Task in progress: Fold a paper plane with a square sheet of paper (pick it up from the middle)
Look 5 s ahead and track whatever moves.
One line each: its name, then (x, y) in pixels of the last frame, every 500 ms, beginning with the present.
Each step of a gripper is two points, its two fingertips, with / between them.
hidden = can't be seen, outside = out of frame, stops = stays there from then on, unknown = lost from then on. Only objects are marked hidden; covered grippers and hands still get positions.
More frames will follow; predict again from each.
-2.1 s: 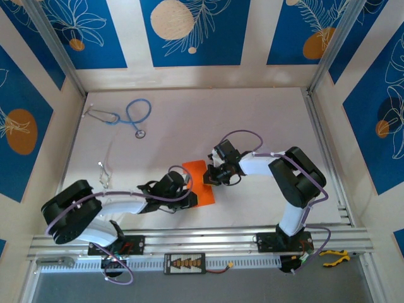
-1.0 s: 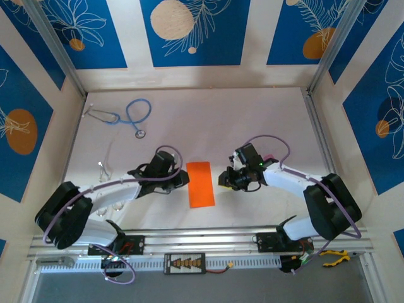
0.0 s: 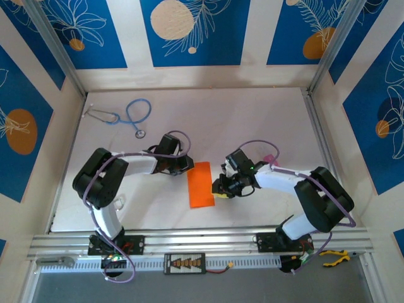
robot's left gripper: (191, 168)/(193, 167) (190, 169)/(192, 168) (190, 169)/(192, 168) (190, 169)/(192, 168) (191, 169)/(193, 168) (191, 170)/(193, 169) (189, 168)/(195, 165) (185, 165)/(191, 164) (191, 178)/(197, 180) (201, 189)/(209, 196) (209, 193)/(217, 204)
robot's right gripper: (213, 193)/(218, 194) (211, 198)/(217, 200) (211, 199)/(217, 202) (207, 197)/(213, 200) (204, 192)/(209, 195) (203, 188)/(207, 191) (205, 187)/(205, 187) (208, 184)/(208, 184) stops

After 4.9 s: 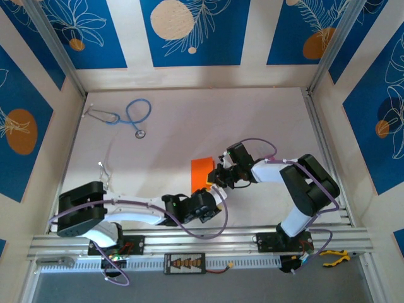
robot's left gripper: (210, 195)/(217, 205) (208, 191)/(214, 200) (210, 196)/(210, 197) (211, 199)/(211, 199) (211, 198)/(212, 198) (211, 199)/(211, 199) (209, 196)/(209, 196) (210, 193)/(210, 193) (215, 190)/(215, 190) (215, 189)/(215, 189) (213, 188)/(213, 188)
robot's right gripper: (207, 182)/(209, 183) (208, 182)/(209, 183) (208, 182)/(210, 183) (208, 183)/(210, 184) (208, 183)/(210, 184) (209, 182)/(211, 183) (211, 177)/(216, 180) (222, 180)/(226, 183) (225, 187)/(225, 188) (219, 193)/(219, 193) (219, 195)/(219, 196)

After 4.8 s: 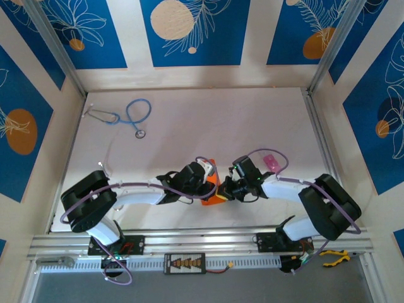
robot's left gripper: (215, 188)/(215, 188) (204, 188)/(204, 188) (201, 187)/(201, 187) (202, 187)/(202, 187) (202, 188)/(202, 188) (200, 186)/(200, 186) stops

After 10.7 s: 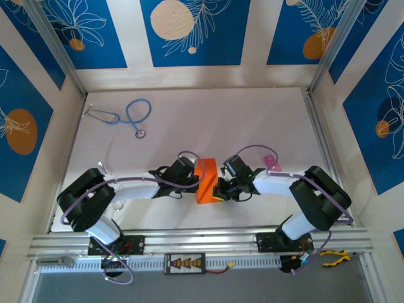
robot's right gripper: (214, 196)/(214, 196) (214, 195)/(214, 195) (214, 195)/(215, 195) (219, 195)/(220, 195) (220, 194)/(220, 194) (220, 192)/(220, 192) (220, 193)/(221, 193) (221, 191)/(221, 191) (221, 192)/(222, 192) (220, 192)/(220, 192) (208, 182)/(208, 182)

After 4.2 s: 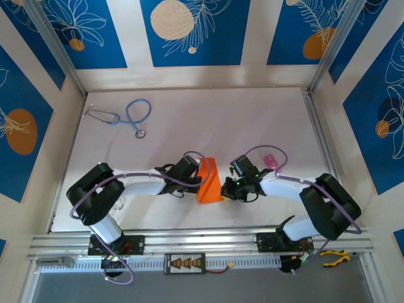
robot's right gripper: (223, 195)/(223, 195) (214, 186)/(214, 187) (206, 179)/(206, 180) (209, 179)/(209, 179) (218, 190)/(218, 190) (218, 190)/(218, 190) (218, 190)/(218, 190) (218, 190)/(218, 190) (216, 188)/(216, 188) (206, 179)/(206, 179) (208, 185)/(209, 185)

